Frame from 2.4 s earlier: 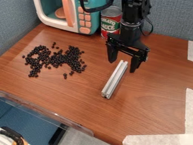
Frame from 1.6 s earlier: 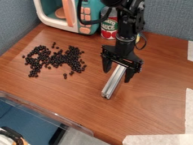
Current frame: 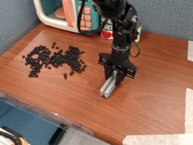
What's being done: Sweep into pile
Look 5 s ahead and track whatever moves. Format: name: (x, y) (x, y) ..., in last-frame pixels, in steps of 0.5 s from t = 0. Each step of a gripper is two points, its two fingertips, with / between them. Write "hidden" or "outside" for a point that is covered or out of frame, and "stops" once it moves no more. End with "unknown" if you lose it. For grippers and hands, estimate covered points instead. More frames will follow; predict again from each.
silver aluminum bar: (114, 78) (104, 71) (94, 64) (83, 57) (63, 52) (51, 53) (51, 60) (69, 64) (79, 72) (79, 76) (72, 74)
black beans: (54, 60) (54, 60) (54, 60) (52, 59) (43, 59) (37, 59) stops
black robot gripper: (108, 80)/(117, 85) (98, 73)/(107, 77) (88, 66)/(97, 69) (77, 59)/(86, 62) (56, 54)/(65, 57) (44, 55)/(53, 58) (45, 61)/(54, 64) (63, 66)/(73, 69) (72, 74)/(82, 77) (72, 76)/(81, 81) (66, 74)/(75, 80)

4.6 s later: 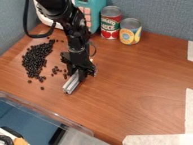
silver aluminum bar: (79, 76) (70, 74) (57, 70) (51, 66) (48, 64) (46, 59) (49, 70) (55, 82) (51, 78) (43, 70) (39, 61)
black beans: (37, 59) (37, 59) (37, 59) (36, 59) (36, 58) (36, 58) (36, 58) (36, 58) (36, 58) (35, 57) (32, 55)
black robot gripper: (72, 76)/(81, 81) (64, 73)/(72, 80) (52, 70)/(60, 76) (46, 66)/(53, 72) (43, 64)/(50, 69) (41, 60)/(48, 65) (44, 71)/(52, 77) (50, 82)/(58, 89) (46, 78)/(53, 84) (40, 70)/(45, 76) (35, 61)/(41, 67)

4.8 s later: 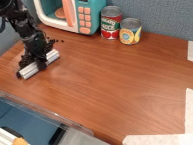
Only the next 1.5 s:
silver aluminum bar: (40, 64) (37, 58) (36, 61) (39, 54)
black beans: (33, 56) (30, 54) stops
black robot gripper: (36, 64)/(42, 70) (34, 58)/(40, 64) (33, 61)/(39, 66) (35, 54)/(41, 60)

